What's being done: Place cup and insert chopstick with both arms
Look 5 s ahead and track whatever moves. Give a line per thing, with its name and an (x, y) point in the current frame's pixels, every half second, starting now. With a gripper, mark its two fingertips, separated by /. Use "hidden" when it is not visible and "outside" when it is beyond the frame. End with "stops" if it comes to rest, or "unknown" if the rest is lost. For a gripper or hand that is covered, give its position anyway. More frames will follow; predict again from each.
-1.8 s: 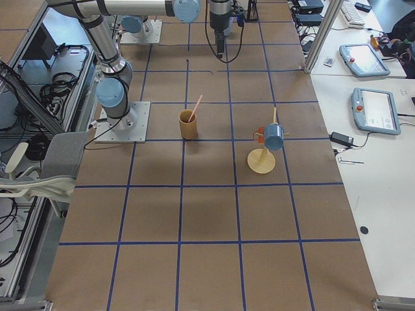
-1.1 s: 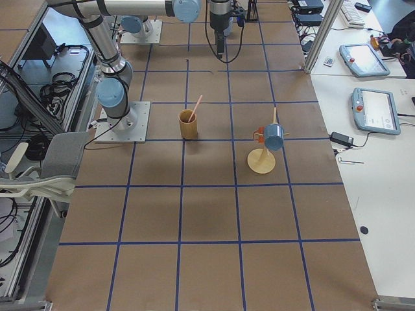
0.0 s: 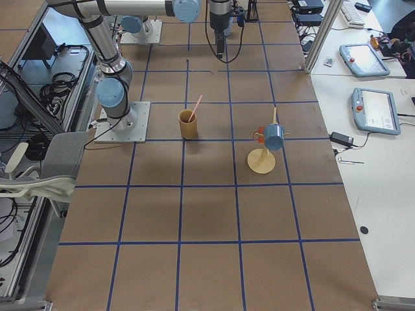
light blue cup: (226, 27) (226, 27) (226, 27) (226, 27) (226, 27) (226, 27) (226, 27) (226, 31) (227, 41) (227, 53) (227, 58)
robot's left gripper: outside outside outside outside/(230, 2) (227, 8)/(227, 16) (225, 13)/(226, 20) (224, 20)/(224, 23) (226, 22)/(226, 23) (227, 32)/(227, 32) (228, 48)/(228, 49) (225, 56)/(225, 57)
robot's right gripper: (218, 45)/(220, 58) (218, 45)/(220, 58) (218, 45)/(220, 58) (218, 45)/(220, 58) (218, 46)/(220, 58) (219, 46)/(220, 58) (221, 50)/(222, 64) (221, 55)/(223, 69) (216, 70)/(216, 84) (207, 81)/(206, 94) (202, 88)/(201, 101)

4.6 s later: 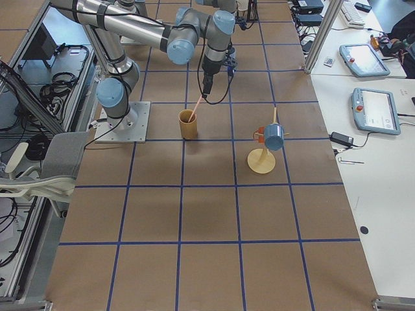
robot's left gripper: (227, 53)/(227, 53) (225, 56)/(225, 57) (225, 57)/(225, 58) (226, 57)/(226, 58) (231, 48)/(234, 54) (243, 13)/(245, 20) outside outside stops
robot's right gripper: (205, 84)/(204, 97) (201, 89)/(200, 101) (199, 93)/(198, 103) (199, 97)/(198, 104) (199, 98)/(198, 104) (199, 99)/(198, 104) (199, 100)/(198, 103) (199, 101)/(198, 102) (201, 100)/(201, 102) (203, 101)/(202, 102) (204, 97)/(204, 98)

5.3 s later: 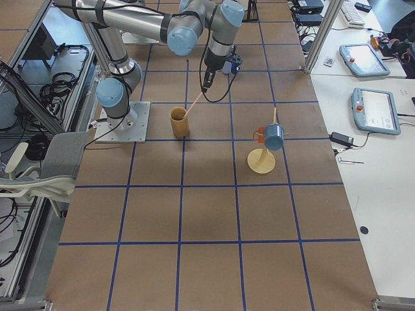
pink chopstick: (194, 103) (203, 88) (213, 75) (225, 54) (237, 34) (237, 33) (233, 37) hidden hidden hidden hidden
robot's right gripper: (204, 90)/(204, 91) (211, 73)/(210, 75) (221, 58)/(221, 60) (239, 35)/(239, 36) (242, 17)/(242, 18) (237, 19)/(237, 20) (235, 24)/(234, 25) (233, 26)/(233, 27) (233, 28)/(232, 29) (236, 21)/(234, 30) (238, 20)/(237, 30)

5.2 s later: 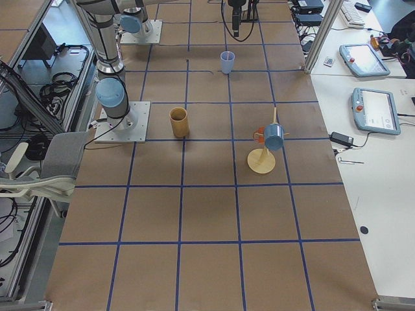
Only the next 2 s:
robot's right gripper: (238, 26)/(237, 36) (233, 42)/(230, 53) (227, 47)/(226, 58) (219, 47)/(220, 59) (217, 46)/(218, 58)

